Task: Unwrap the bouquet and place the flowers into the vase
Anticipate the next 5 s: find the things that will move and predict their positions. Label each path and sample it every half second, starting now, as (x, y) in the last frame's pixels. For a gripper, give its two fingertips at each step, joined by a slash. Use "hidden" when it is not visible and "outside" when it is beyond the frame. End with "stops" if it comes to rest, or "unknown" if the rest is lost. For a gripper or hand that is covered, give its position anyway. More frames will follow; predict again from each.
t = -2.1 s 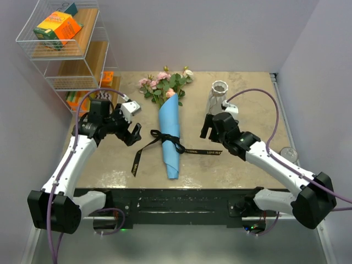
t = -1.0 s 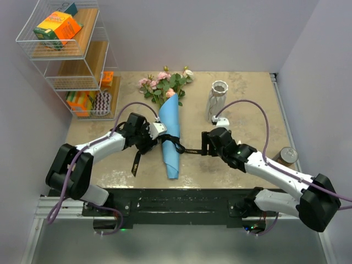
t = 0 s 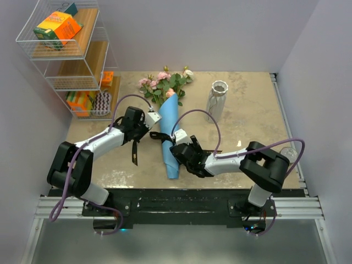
black ribbon: (169, 143) (168, 143) (154, 134) (155, 143) stops
robot's left gripper: (141, 134)/(141, 134) (139, 134)/(139, 134) (99, 118)/(99, 118) (66, 127)/(85, 132) (129, 111)/(138, 127) (155, 103)/(161, 115) (159, 105)/(164, 115) (163, 106)/(166, 113) (162, 107)/(166, 115) (163, 112)/(164, 114) (164, 108)/(164, 109)
robot's right gripper: (181, 152)/(194, 145) (187, 148)/(187, 148) (214, 125)/(214, 125) (230, 121)/(249, 128) (229, 114)/(245, 118) (222, 116)/(235, 117) (221, 118)/(230, 118) (221, 118)/(227, 118) (220, 119)/(225, 119) (218, 119)/(222, 118) (217, 119)/(221, 118)

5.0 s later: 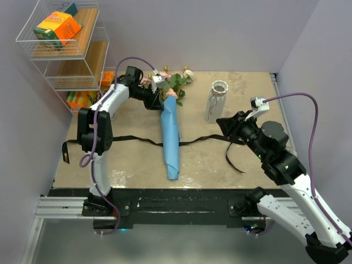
blue wrapping paper: (171, 136) (170, 136) (170, 136) (170, 137) (170, 138) (175, 138) (181, 136) stops
robot's left gripper: (164, 108)/(164, 109) (165, 98)/(169, 110) (160, 103)/(164, 112) (162, 108)/(164, 113) (164, 114)/(164, 114) (172, 106)/(172, 106) (175, 106)/(181, 118) (158, 107)/(165, 117) (166, 118)/(168, 128) (159, 111)/(162, 121) (166, 121)/(167, 128)
robot's right gripper: (217, 119)/(221, 118) (217, 119)/(221, 118) (216, 120)/(221, 119) (214, 120)/(218, 119) (213, 120)/(216, 119) (213, 121)/(216, 121) (211, 122)/(219, 120) stops

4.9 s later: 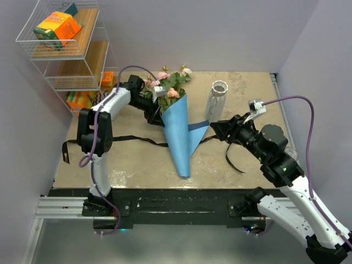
blue wrapping paper: (181, 136) (180, 135) (183, 145) (182, 146) (179, 145) (179, 146) (179, 146) (180, 146) stops
robot's left gripper: (163, 117)/(165, 125) (169, 119)/(169, 122) (185, 122)/(185, 124) (198, 108)/(198, 121) (163, 112)/(167, 124) (154, 139)/(156, 150) (149, 136)/(152, 146) (148, 146)/(149, 152) (147, 148)/(148, 155) (148, 151)/(149, 158) (150, 155)/(150, 155)

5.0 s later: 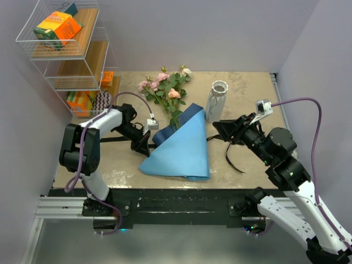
black ribbon: (155, 145) (155, 145) (155, 145) (155, 145) (155, 145) (155, 145) (155, 145) (154, 140) (147, 130) stops
blue wrapping paper: (182, 147) (186, 149) (190, 146) (206, 148) (212, 148) (212, 148) (212, 148) (213, 147) (208, 146) (201, 153) (195, 166)
robot's left gripper: (150, 155)/(150, 155) (160, 160)/(160, 160) (202, 156)/(202, 156) (228, 145)/(227, 161) (178, 135)/(186, 147) (170, 129)/(179, 140) (176, 141)/(177, 142) (181, 127)/(181, 127) (181, 152)/(181, 152) (165, 172)/(162, 181) (158, 167)/(150, 187)
robot's right gripper: (213, 122)/(219, 120) (215, 122)/(220, 121) (224, 119)/(230, 118) (240, 112)/(250, 111) (237, 112)/(247, 110) (230, 115)/(239, 113) (229, 114)/(238, 113) (230, 115)/(238, 113) (230, 115)/(238, 113) (223, 113)/(231, 111) (204, 122)/(216, 120)

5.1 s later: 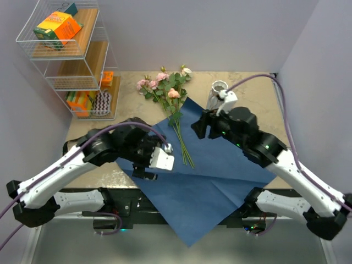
large pink rose stem: (172, 106) (172, 106) (172, 106) (172, 106) (170, 106) (169, 84) (188, 55) (222, 34) (240, 27) (234, 32) (229, 36)
robot's left gripper: (160, 149)/(155, 173) (128, 125)/(138, 138) (122, 140)/(133, 150) (119, 140)/(130, 149) (118, 141)/(129, 150) (117, 142)/(128, 151) (118, 141)/(129, 150) (119, 139)/(129, 149) (116, 136)/(126, 146) stops
robot's right gripper: (192, 125)/(206, 121) (179, 129)/(183, 128) (170, 125)/(172, 125) (174, 122)/(178, 120) (175, 121)/(175, 121) (173, 102)/(173, 102) (200, 51)/(200, 51) (230, 29)/(230, 29) (239, 27)/(240, 28) (231, 39)/(231, 39) (223, 59)/(232, 60)

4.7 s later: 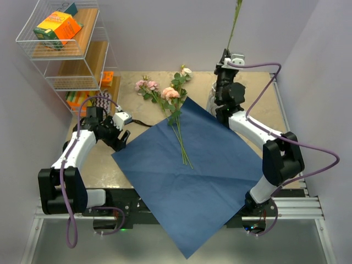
large pink rose stem: (232, 33) (228, 38) (224, 44) (222, 47) stops
pink rose stem with two small blooms: (162, 111) (162, 111) (162, 111) (162, 111) (162, 111) (161, 111) (160, 112) (156, 85) (162, 53) (223, 39) (250, 32)
robot's right gripper: (226, 49)/(227, 49) (226, 61)/(236, 62) (211, 78)/(222, 77) (160, 123)/(171, 115) (151, 123)/(162, 116) (158, 118)/(169, 112) (160, 117)/(165, 115) (159, 109)/(159, 109) (161, 58)/(161, 57) (239, 19)/(239, 19) (255, 16)/(255, 16)

